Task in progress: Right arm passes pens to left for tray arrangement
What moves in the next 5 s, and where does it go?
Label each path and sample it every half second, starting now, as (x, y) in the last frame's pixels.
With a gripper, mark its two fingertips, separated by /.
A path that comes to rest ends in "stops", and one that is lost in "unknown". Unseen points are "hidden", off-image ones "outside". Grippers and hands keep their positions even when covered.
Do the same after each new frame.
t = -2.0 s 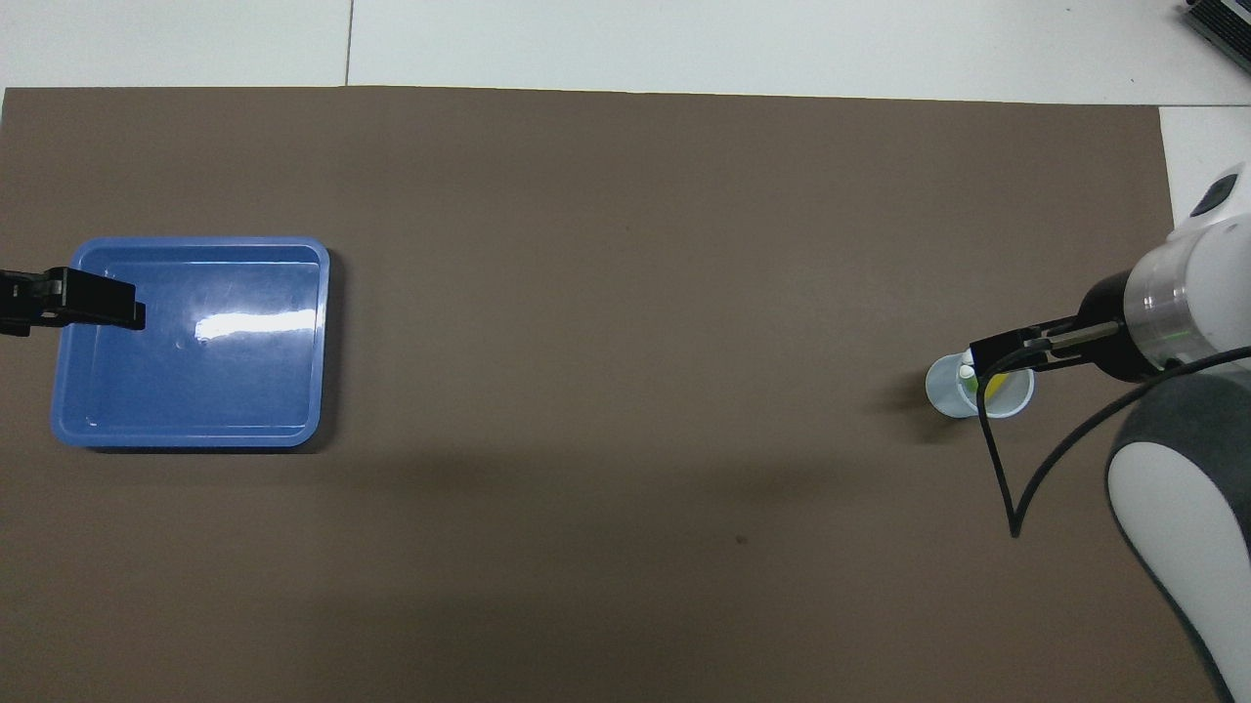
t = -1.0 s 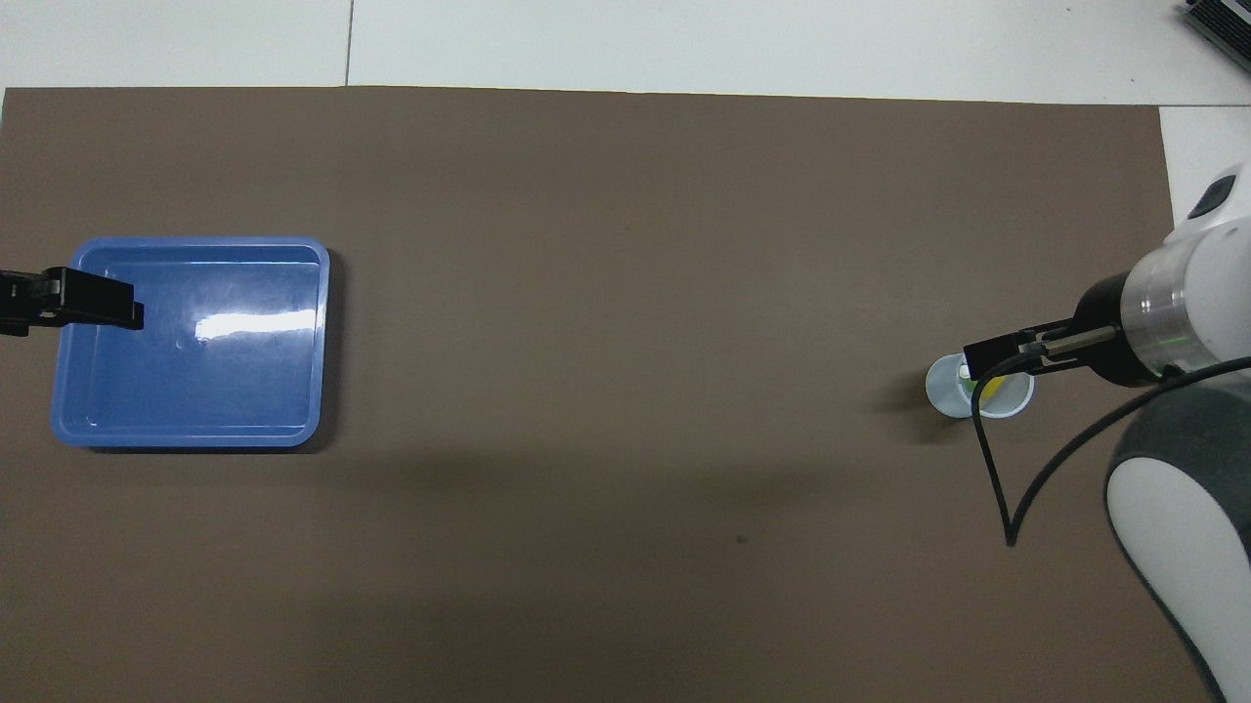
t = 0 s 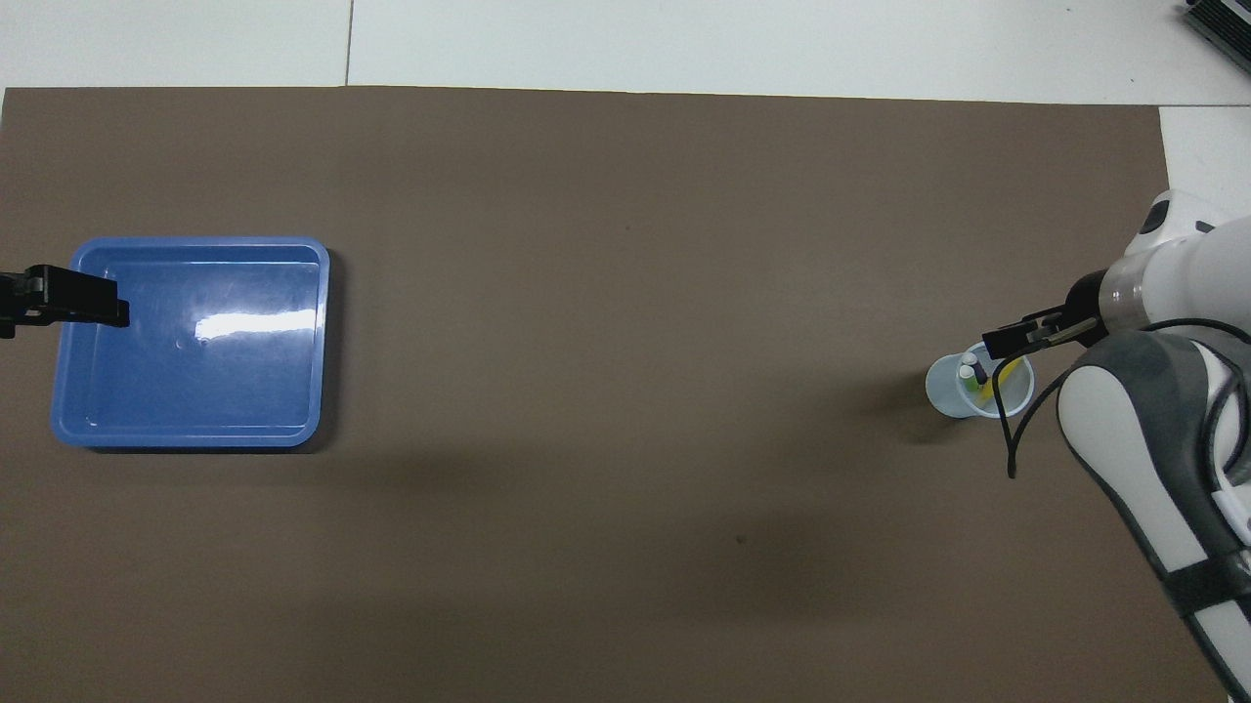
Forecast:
yellow pen: (987, 389) (987, 389) (987, 389) (987, 389) (987, 389) (987, 389) (991, 385) (1023, 360) (966, 345) (763, 338) (641, 352)
robot's left gripper: (115, 313)/(6, 324) (111, 310)/(3, 323) (109, 308)/(1, 325) (137, 311)/(31, 326) (147, 309)/(41, 325) (143, 308)/(37, 325) (142, 308)/(36, 325) (157, 303)/(56, 326) (225, 266)/(141, 312) (259, 208)/(211, 291) (312, 187)/(311, 291)
robot's right gripper: (1068, 316)/(992, 342) (1072, 306)/(1002, 336) (1055, 328)/(995, 354) (1044, 338)/(995, 359) (1031, 343)/(993, 358) (1020, 348)/(998, 356) (1018, 352)/(1004, 357) (1049, 323)/(1035, 330) (976, 301)/(959, 306) (793, 302)/(776, 299) (659, 331)/(641, 326)

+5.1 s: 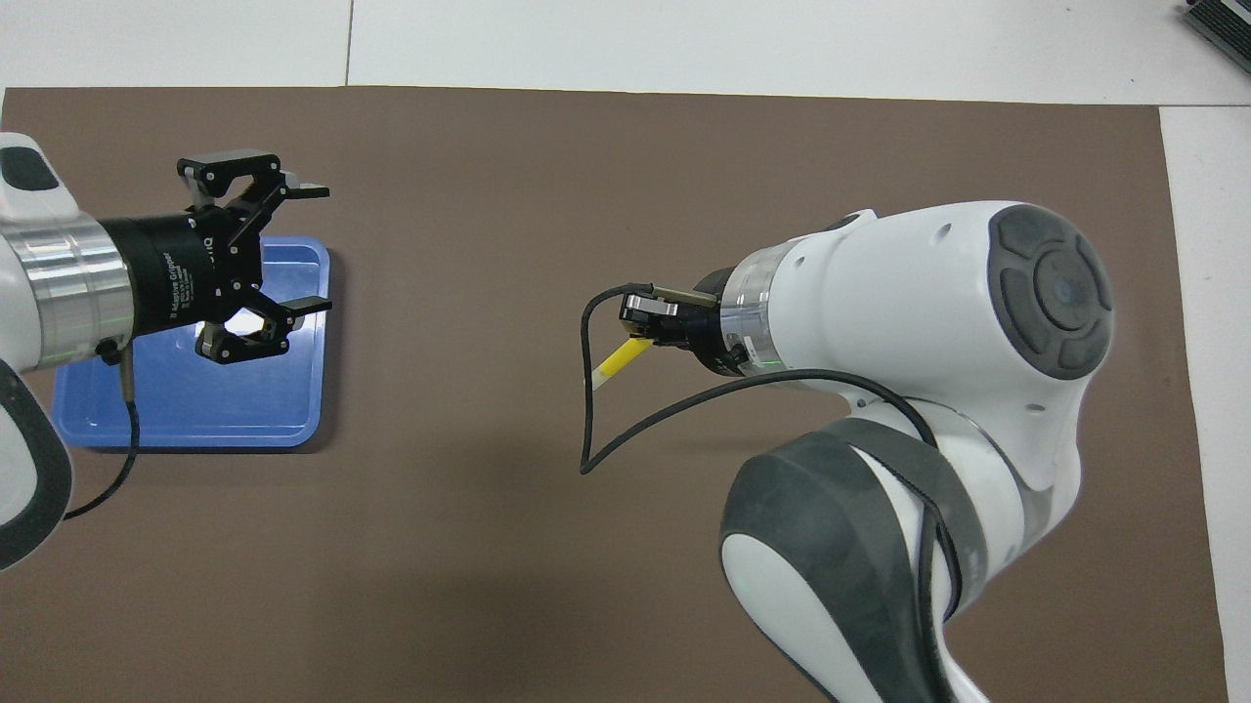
yellow pen: (625, 353) (584, 365) (540, 363) (540, 363) (539, 363) (538, 363) (537, 364) (536, 365) (534, 368) stops
robot's left gripper: (317, 192)/(322, 295) (340, 206)/(382, 302) (441, 274)/(476, 365) (438, 347)/(468, 435) (440, 342)/(475, 428) (503, 372)/(540, 456) (533, 382)/(577, 464) (533, 341)/(572, 427) (544, 344)/(568, 411) (545, 352)/(557, 380) (545, 354)/(553, 373)
robot's right gripper: (656, 334)/(639, 328) (620, 345)/(603, 339) (574, 346)/(558, 339) (570, 348)/(554, 340) (570, 348)/(554, 340) (569, 349)/(553, 341) (568, 348)/(552, 341) (568, 348)/(552, 341) (568, 351)/(552, 344) stops

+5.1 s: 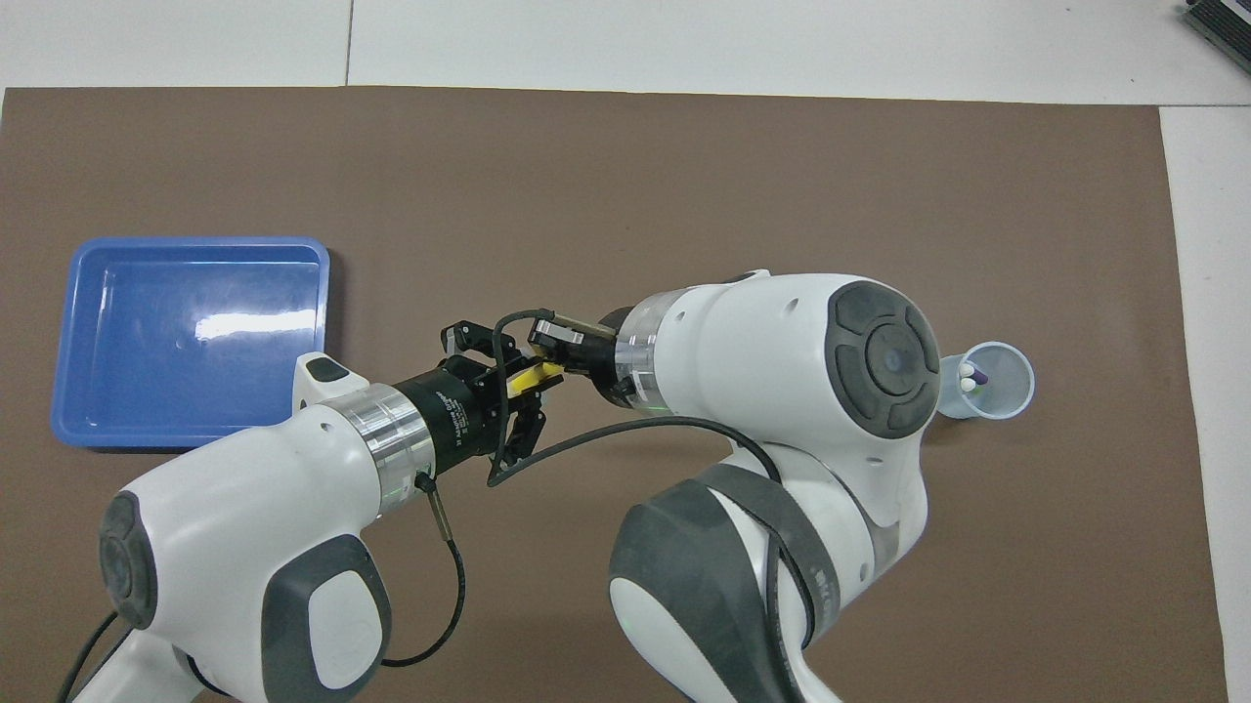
yellow pen: (532, 375) (535, 392) (483, 400) (405, 405) (301, 390) (236, 365) (246, 350) (263, 349) (272, 360) stops
robot's left gripper: (546, 354)/(553, 373) (555, 377)/(559, 394) (509, 381)/(508, 398) (382, 399)/(371, 410) (257, 391)/(241, 394) (245, 370)/(230, 371) (247, 355)/(232, 355) (271, 359)/(258, 359) (282, 372)/(269, 372) (302, 373)/(249, 373) (291, 353)/(219, 355)
robot's right gripper: (568, 361)/(552, 354) (607, 367)/(531, 334) (745, 335)/(662, 323) (902, 293)/(819, 306) (1030, 289)/(952, 316) (1035, 334)/(969, 352) (1036, 349)/(973, 361) (1023, 352)/(961, 353) (1002, 371)/(949, 367) (983, 379)/(953, 377) (986, 370)/(964, 368)

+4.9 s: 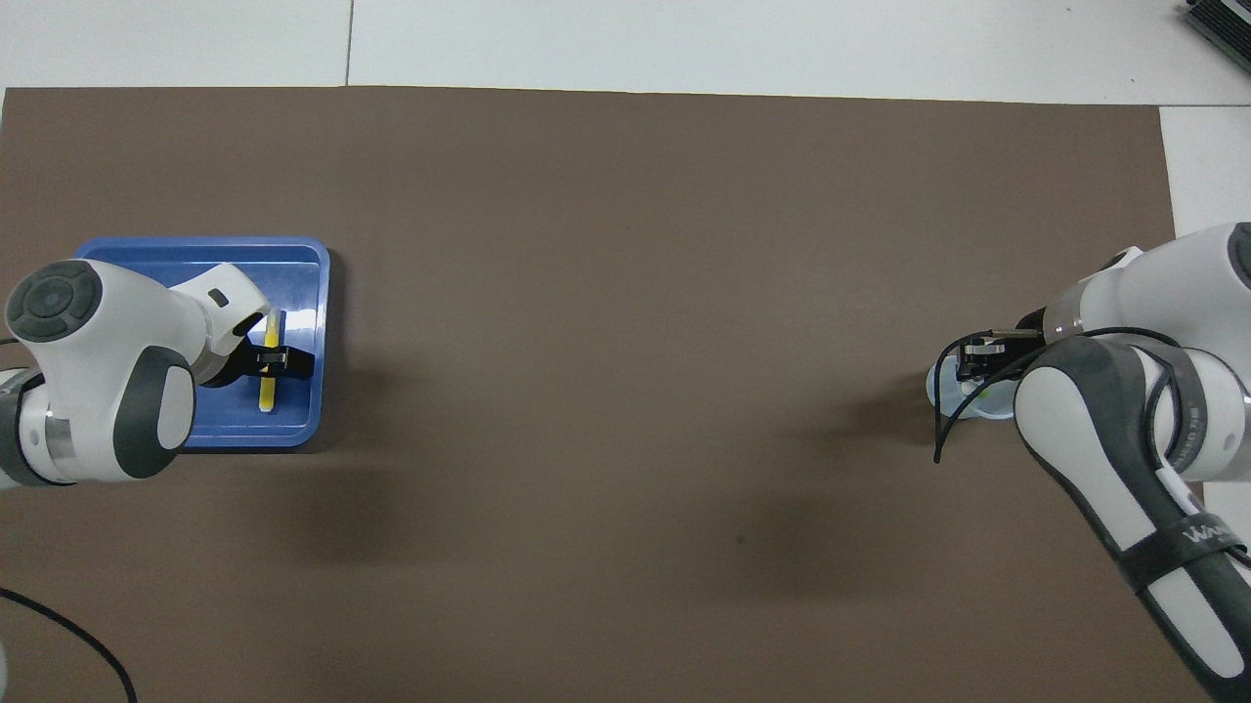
purple pen: (975, 377) (983, 371) (994, 366) (975, 350) (903, 332) (748, 307) (623, 319) (598, 323) stops
robot's left gripper: (297, 364)/(226, 364) (280, 326)/(205, 340) (316, 298)/(257, 343) (339, 275)/(295, 337) (390, 256)/(363, 337) (407, 241)/(397, 335) (483, 260)/(483, 357) (535, 269)/(538, 357) (565, 279)/(575, 363) (583, 285)/(599, 366) (594, 307)/(600, 337)
robot's right gripper: (985, 374)/(961, 372) (998, 366)/(984, 366) (1030, 362)/(1015, 365) (1048, 333)/(1030, 338) (932, 331)/(914, 333) (770, 312)/(754, 307) (633, 335)/(618, 326) (615, 342)/(600, 332) stops

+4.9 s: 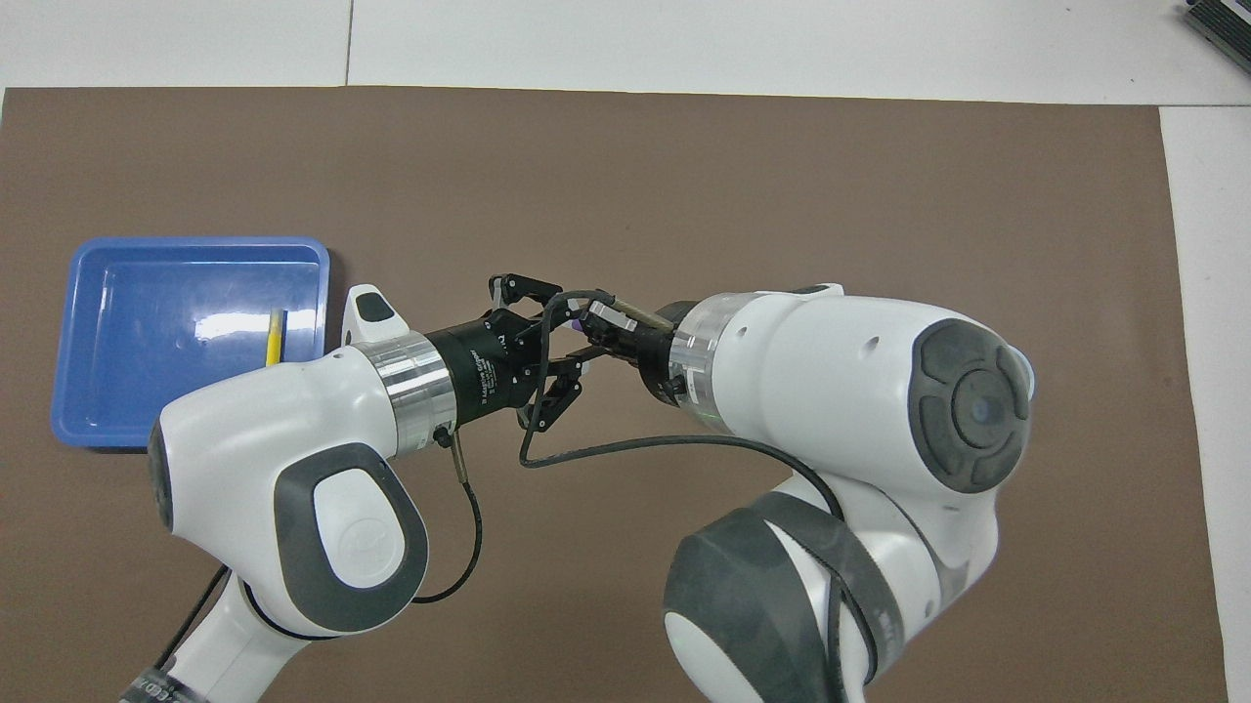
purple pen: (592, 326) (592, 326) (591, 326) (559, 330) (475, 375) (326, 401) (227, 390) (193, 384) (175, 376) (197, 368) (208, 366)
robot's left gripper: (591, 300)/(600, 345) (596, 314)/(599, 330) (596, 313)/(600, 330) (569, 308)/(572, 325) (473, 365)/(467, 379) (339, 399)/(326, 406) (225, 392)/(209, 393) (165, 389)/(149, 389) (179, 380)/(165, 380) (206, 373)/(193, 373) (216, 369)/(203, 368)
robot's right gripper: (613, 344)/(599, 335) (614, 344)/(600, 335) (616, 344)/(601, 335) (669, 347)/(608, 313) (871, 306)/(788, 305) (966, 297)/(885, 322) (991, 337)/(920, 368) (990, 369)/(931, 392) (992, 382)/(943, 399) (981, 382)/(950, 393) (984, 376)/(967, 382)

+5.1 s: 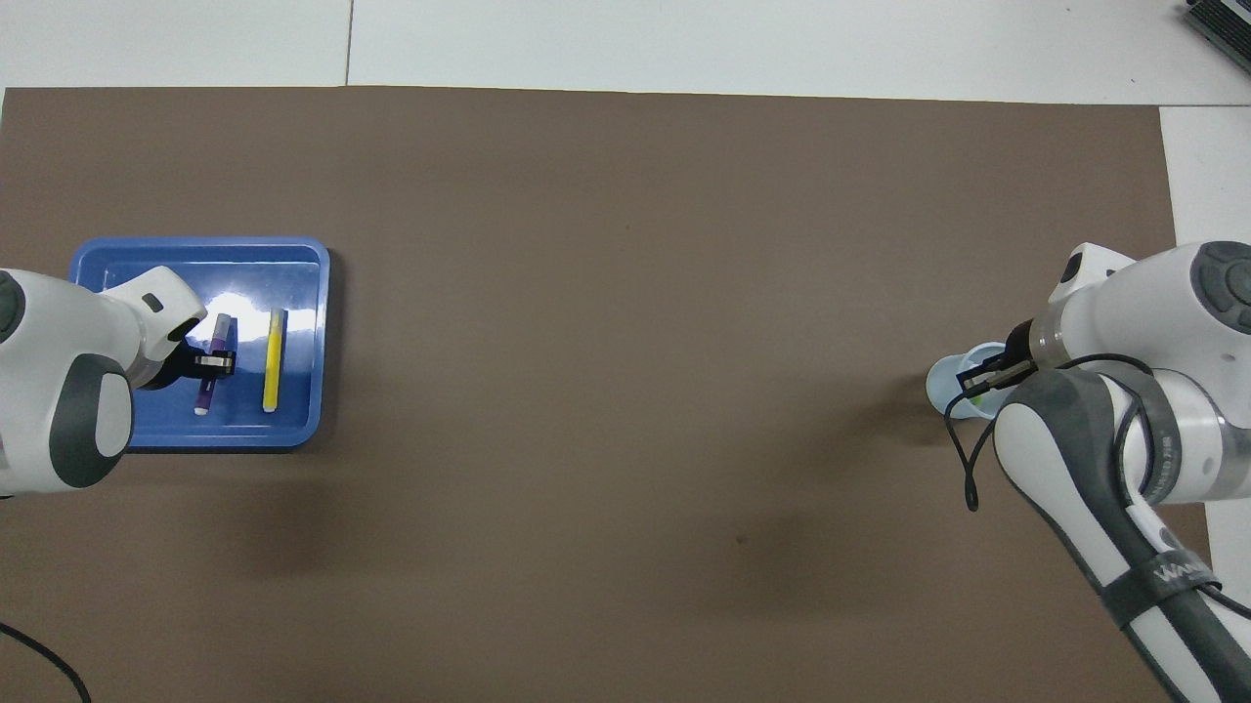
green pen: (975, 391) (987, 392) (944, 350) (827, 291) (748, 241) (694, 209) (642, 214) (538, 263) (545, 282) (550, 300) (551, 303)
robot's left gripper: (218, 368)/(204, 368) (240, 370)/(188, 366) (244, 365)/(172, 359) (257, 319)/(190, 342) (331, 264)/(286, 327) (396, 219)/(389, 307) (464, 198)/(488, 290) (561, 234)/(586, 327) (557, 237)/(577, 330) (496, 226)/(516, 316) (507, 236)/(527, 325)
robot's right gripper: (988, 377)/(971, 383) (1031, 369)/(1016, 376) (962, 328)/(946, 336) (864, 281)/(847, 283) (769, 232)/(753, 228) (735, 218)/(720, 212) (678, 216)/(663, 208) (549, 275)/(533, 269) (553, 291)/(538, 284) (584, 305)/(568, 299) (584, 305)/(568, 299)

